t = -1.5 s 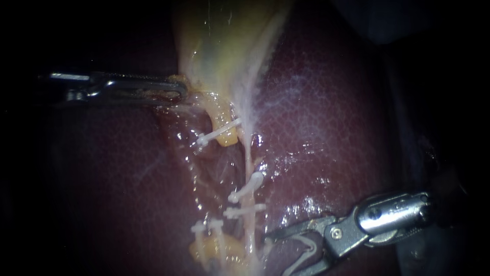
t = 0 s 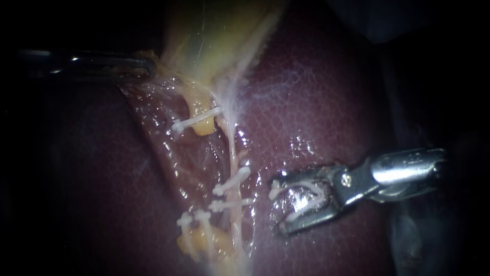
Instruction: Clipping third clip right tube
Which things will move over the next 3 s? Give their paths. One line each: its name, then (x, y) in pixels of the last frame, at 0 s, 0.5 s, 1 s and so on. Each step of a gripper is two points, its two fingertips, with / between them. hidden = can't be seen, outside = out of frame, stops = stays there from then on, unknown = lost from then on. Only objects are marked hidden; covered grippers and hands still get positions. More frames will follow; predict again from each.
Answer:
white surgical clip: (299, 202) (283, 163) (263, 148) (249, 154) (241, 151) (236, 146) (231, 141)
right gripper: (273, 184)/(279, 231) (260, 149)/(260, 187) (243, 135)/(238, 167) (231, 142)/(222, 172) (221, 141)/(215, 169) (212, 137)/(211, 164) (202, 134)/(206, 158)

